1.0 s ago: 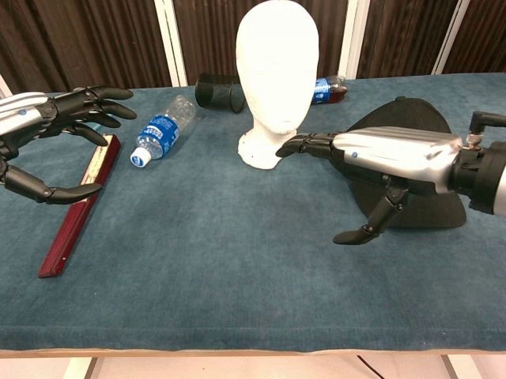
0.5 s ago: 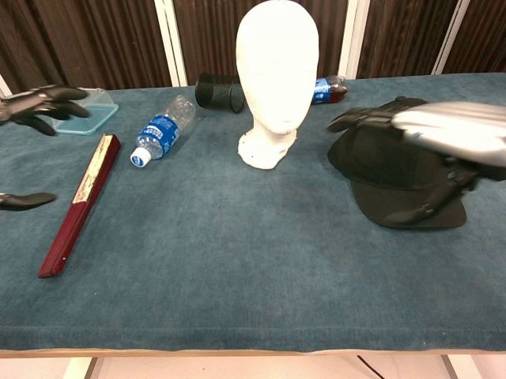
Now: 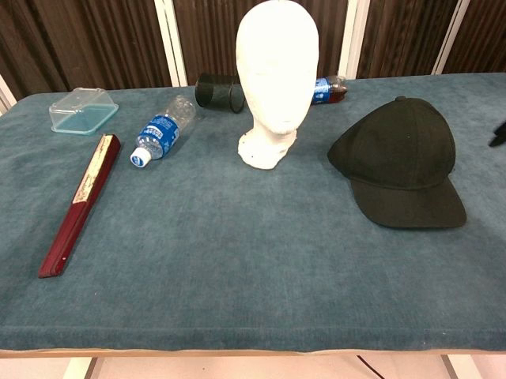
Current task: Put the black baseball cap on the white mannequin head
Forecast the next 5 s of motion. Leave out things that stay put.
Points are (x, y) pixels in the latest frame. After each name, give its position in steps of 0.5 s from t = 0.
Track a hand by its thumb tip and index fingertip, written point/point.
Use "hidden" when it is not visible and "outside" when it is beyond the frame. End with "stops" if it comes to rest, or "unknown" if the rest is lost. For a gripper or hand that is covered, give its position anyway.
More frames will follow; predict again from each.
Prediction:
black baseball cap: (398, 162) (398, 162) (398, 162) (397, 161) (391, 146) (403, 116) (431, 76) (398, 22) (330, 0) (293, 2) (288, 29)
right robot hand: (504, 221)/(489, 144) (488, 232)/(472, 184) (448, 240)/(437, 198) (429, 227)/(423, 193) (424, 199)/(421, 180) (443, 142)/(446, 130) (483, 51)/(482, 33) outside outside (316, 30)/(304, 17) (324, 69)/(313, 54)

